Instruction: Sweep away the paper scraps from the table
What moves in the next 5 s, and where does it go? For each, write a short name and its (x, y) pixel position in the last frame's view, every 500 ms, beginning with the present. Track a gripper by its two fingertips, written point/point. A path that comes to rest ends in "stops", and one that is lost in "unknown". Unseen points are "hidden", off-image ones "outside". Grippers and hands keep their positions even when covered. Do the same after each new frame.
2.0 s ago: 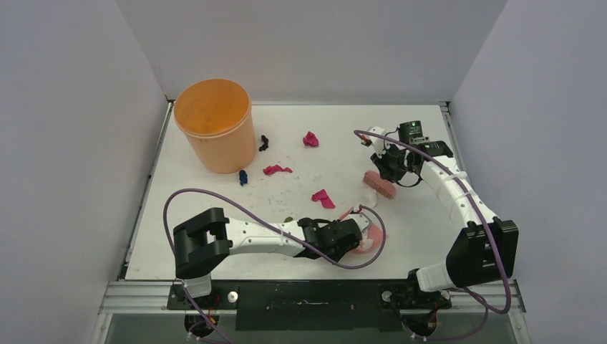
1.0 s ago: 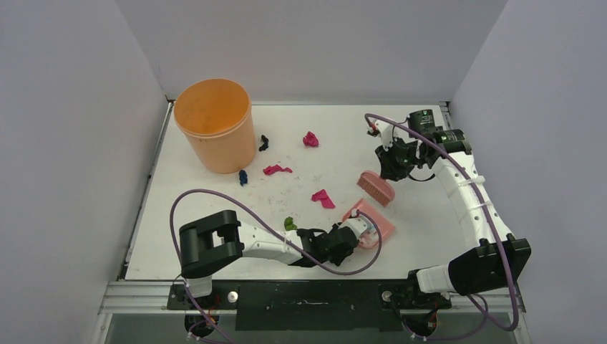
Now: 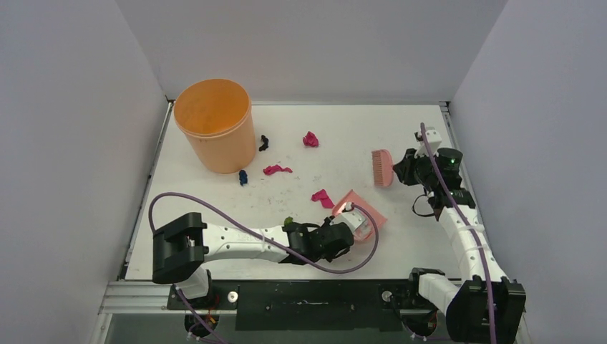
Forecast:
pink dustpan: (357, 217) (328, 162) (290, 114) (240, 81) (223, 84) (214, 77) (225, 86) (264, 123) (280, 208) (282, 244) (285, 250)
pink hand brush: (385, 168) (381, 167) (381, 163) (381, 163) (380, 164) (380, 164) (380, 165) (379, 165) (372, 166) (347, 165) (335, 182)
white paper scrap: (362, 224) (331, 168) (293, 116) (240, 81) (218, 99) hidden hidden hidden hidden hidden hidden
robot's left gripper: (329, 239)/(335, 245) (309, 191)/(316, 195) (275, 146)/(283, 147) (242, 115)/(248, 112) (237, 112)/(235, 106) (230, 104)/(226, 100) (232, 107)/(230, 102) (261, 145)/(265, 144) (258, 239)/(265, 241) (251, 260)/(258, 264) (252, 268)/(259, 272)
robot's right gripper: (394, 167)/(398, 166) (392, 164)/(395, 164) (394, 164)/(397, 163) (394, 164)/(397, 163) (393, 165)/(396, 164) (393, 165)/(396, 165) (393, 166)/(396, 165) (393, 166)/(396, 165) (391, 167)/(394, 166) (357, 161)/(360, 159) (340, 175)/(343, 172)

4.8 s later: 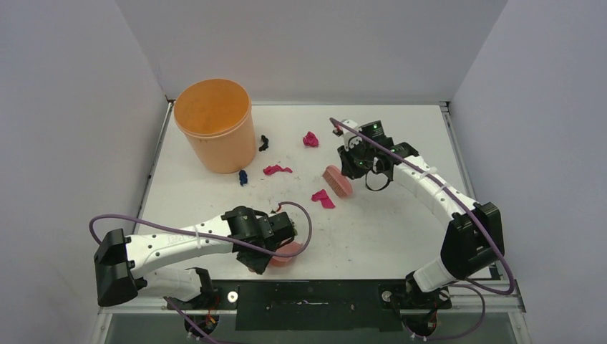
pink dustpan: (283, 251) (289, 249) (307, 235) (296, 226) (282, 223) (270, 224) (269, 223) (271, 220) (267, 208) (262, 195) (253, 175)
pink hand brush: (340, 181) (326, 186) (318, 209) (329, 163) (333, 130) (283, 144) (277, 169) (277, 194) (301, 181) (324, 175) (336, 184)
folded magenta paper scrap: (323, 199) (318, 202) hidden hidden (290, 214) hidden hidden (279, 223) (275, 210) (272, 199) (265, 182)
crumpled magenta paper ball: (310, 140) (310, 140) (310, 140) (310, 140) (310, 140) hidden (263, 181) hidden (273, 201) (271, 194) (263, 178)
long magenta paper scrap: (277, 170) (277, 170) (277, 170) (277, 170) (277, 170) (277, 170) (275, 183) hidden (267, 184) stops
robot's left gripper: (251, 266)/(258, 271) (258, 268)/(265, 272) (277, 257)/(284, 261) (276, 249)/(283, 252) (262, 255)/(270, 256) (253, 255)/(261, 256) (254, 256)/(261, 257) (257, 251)/(264, 252) (257, 241)/(264, 241) (253, 233)/(261, 234) (243, 214)/(252, 214)
robot's right gripper: (343, 172)/(346, 170) (329, 180)/(332, 178) (318, 199)/(319, 197) (329, 167)/(331, 164) (331, 119)/(333, 116) (298, 143)/(300, 140) (275, 174)/(276, 170) (273, 194)/(274, 191) (300, 175)/(301, 172) (339, 151)/(341, 149) (346, 176)/(349, 174)

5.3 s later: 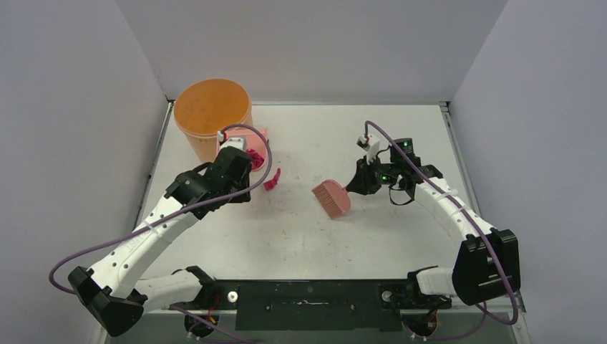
pink dustpan: (244, 152) (249, 115) (237, 98) (224, 83) (228, 80) (244, 86) (238, 155) (227, 202) (223, 205) (227, 203) (230, 200)
pink hand brush: (334, 198) (339, 201) (339, 201) (339, 201) (340, 201) (340, 201) (302, 196) (260, 193) (254, 187) (303, 177) (310, 143)
folded magenta paper scrap: (255, 160) (256, 124) (238, 124) (220, 126) hidden hidden hidden hidden hidden hidden hidden
crumpled magenta paper ball: (253, 156) (255, 120) (237, 109) (218, 99) hidden hidden hidden hidden hidden hidden hidden
long magenta paper scrap: (272, 180) (272, 180) (272, 180) (272, 180) (272, 180) (272, 180) (272, 180) (272, 181) (272, 182) hidden (326, 173)
dark blue paper scrap: hidden (243, 177) (243, 177) (243, 177) (243, 177) (243, 177) (243, 177) (243, 177) hidden (320, 164) (320, 164)
robot's left gripper: (237, 192)/(246, 192) (242, 156)/(250, 156) (240, 127)/(248, 126) (239, 105)/(239, 99) (237, 93)/(232, 87) (253, 116)/(253, 111) (239, 204)/(245, 201) (230, 242)/(237, 240) (226, 246)/(233, 243) (229, 244)/(236, 241) (232, 241)/(238, 238)
robot's right gripper: (347, 188)/(349, 186) (355, 190)/(357, 189) (358, 190)/(359, 189) (356, 191)/(358, 191) (356, 191)/(358, 190) (356, 191)/(358, 190) (322, 180)/(323, 179) (268, 187)/(269, 186) (265, 171)/(267, 172) (326, 160)/(329, 161) (333, 133)/(335, 134)

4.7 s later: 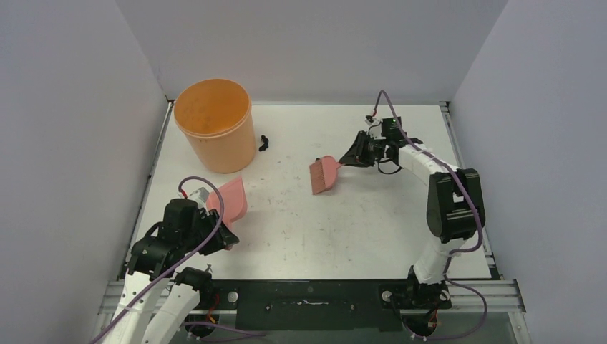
pink dustpan: (229, 202) (231, 199) (231, 200) (237, 200) (248, 202) (278, 214) (305, 218) (316, 215) (324, 213) (313, 221) (300, 210)
pink hand brush: (326, 174) (302, 127) (280, 131) (297, 148) (327, 162) (366, 157) (373, 157) (351, 177) (340, 181) (341, 163) (347, 161)
long magenta paper scrap: hidden (326, 173) (326, 173) (326, 174) (332, 178) (352, 186) (350, 188) (337, 205) (330, 217) (317, 222) (303, 210)
dark blue paper scrap: (320, 164) (320, 164) (320, 164) hidden hidden (333, 177) (333, 177) hidden hidden hidden hidden
black paper scrap: (264, 143) (264, 143) hidden hidden (312, 175) (341, 188) (339, 194) (327, 210) (321, 221) (312, 227) (299, 218)
robot's left gripper: (231, 242)/(237, 239) (232, 240)/(239, 237) (230, 240)/(237, 237) (230, 241)/(238, 238) (233, 237)/(241, 237) (253, 245)/(260, 247) (278, 238)/(285, 242) (288, 235)/(294, 239) (296, 233)/(302, 237) (284, 242)/(291, 246) (271, 240)/(278, 243)
robot's right gripper: (339, 162)/(342, 163) (323, 119)/(324, 120) (294, 126)/(296, 128) (299, 137)/(300, 139) (342, 162)/(344, 163) (382, 142)/(385, 141) (377, 151)/(380, 149) (348, 169)/(350, 167) (350, 170)/(352, 169) (348, 150)/(351, 148) (349, 151)/(352, 149)

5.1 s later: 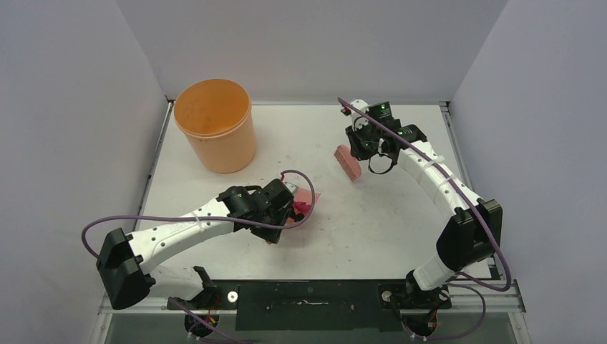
pink dustpan: (297, 207) (291, 189) (288, 164) (280, 123) (262, 101) (243, 87) (225, 73) (257, 82) (285, 154) (279, 204) (285, 214)
pink hand brush: (349, 162) (347, 182) (331, 215) (333, 230) (335, 231) (335, 228) (336, 224) (336, 224) (337, 223) (338, 221) (342, 216)
long magenta paper scrap: (301, 206) (296, 193) (289, 171) (283, 131) hidden hidden hidden hidden hidden hidden hidden
black paper scrap: (297, 216) (289, 203) (284, 177) hidden hidden hidden hidden hidden hidden hidden hidden
robot's left gripper: (270, 236)/(277, 240) (265, 225)/(272, 228) (267, 199)/(275, 201) (270, 162)/(278, 163) (247, 122)/(253, 118) (249, 109)/(245, 103) (247, 99)/(242, 93) (269, 115)/(270, 110) (279, 193)/(286, 192) (258, 237)/(266, 238) (261, 241)/(269, 243)
robot's right gripper: (353, 153)/(356, 151) (363, 167)/(365, 165) (349, 200)/(350, 199) (351, 211)/(351, 211) (353, 214)/(354, 213) (354, 208)/(354, 207) (354, 207)/(354, 206) (354, 207)/(354, 206) (355, 206)/(355, 205) (357, 204)/(358, 204) (362, 201)/(363, 200)

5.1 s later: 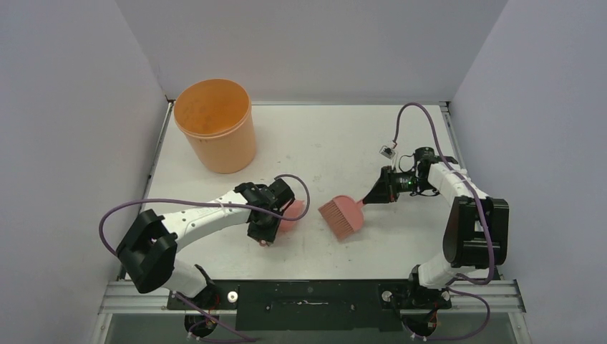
pink dustpan: (286, 216) (259, 183) (248, 163) (259, 169) (268, 176) (273, 186) (264, 176) (274, 195) (286, 211) stops
pink hand brush: (343, 215) (351, 208) (361, 202) (398, 199) (470, 213) (437, 240) (360, 214) (350, 195) (350, 202) (346, 208) (346, 208)
robot's left gripper: (261, 240)/(268, 243) (234, 209)/(242, 208) (237, 199)/(246, 200) (249, 207)/(256, 208) (256, 211)/(263, 212) (256, 217)/(263, 219) (248, 210)/(256, 211) (254, 224)/(262, 225) (267, 235)/(274, 237) (264, 231)/(278, 235) (244, 189)/(274, 196)
robot's right gripper: (363, 200)/(364, 200) (346, 206)/(347, 205) (368, 188)/(370, 188) (410, 186)/(413, 186) (476, 201)/(480, 201) (437, 224)/(440, 222) (365, 192)/(366, 190) (353, 173)/(354, 171) (344, 204)/(346, 196) (334, 216)/(342, 188) (359, 184)/(382, 174)

